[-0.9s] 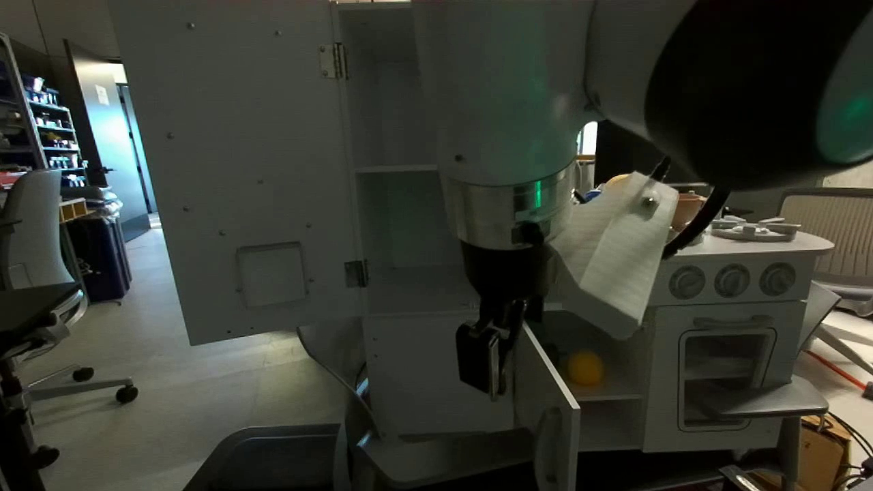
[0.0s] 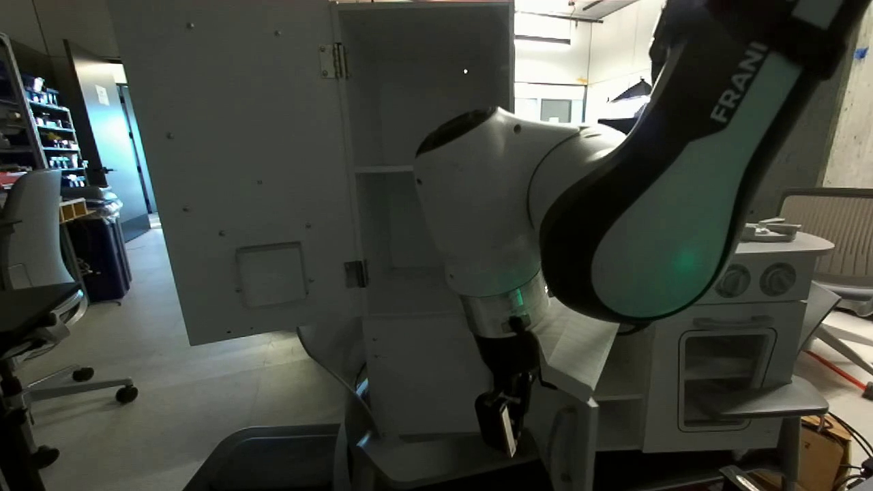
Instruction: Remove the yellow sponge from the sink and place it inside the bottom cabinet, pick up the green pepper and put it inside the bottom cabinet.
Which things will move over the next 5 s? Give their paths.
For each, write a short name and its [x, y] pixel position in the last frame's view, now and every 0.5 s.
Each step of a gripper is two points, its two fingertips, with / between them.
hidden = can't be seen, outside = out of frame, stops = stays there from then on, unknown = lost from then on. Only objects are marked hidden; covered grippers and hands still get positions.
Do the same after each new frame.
small white cabinet door with handle: [557, 413] [586, 407] [587, 406] [595, 388] [582, 359] [576, 353] stops
gripper: [547, 386]/[519, 446] [524, 402]/[492, 467] [565, 381]/[544, 443] [602, 362]/[587, 418] [618, 340]/[602, 387] [610, 337]/[594, 383] [611, 336]/[597, 382] [618, 344]/[608, 393] [633, 331]/[622, 384] [703, 307]/[687, 362] [796, 322]/[768, 369]

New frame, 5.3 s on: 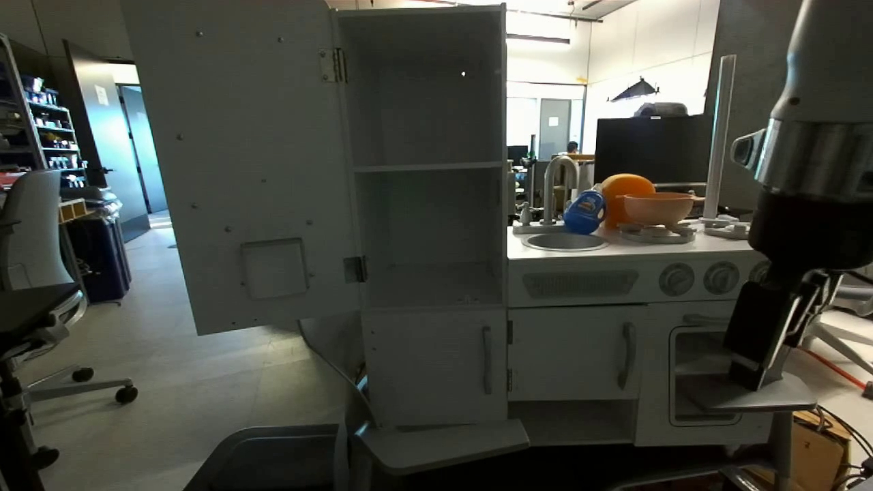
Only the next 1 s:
gripper: [782, 341]/[745, 381] [751, 369]/[716, 407] [791, 225]/[769, 229]

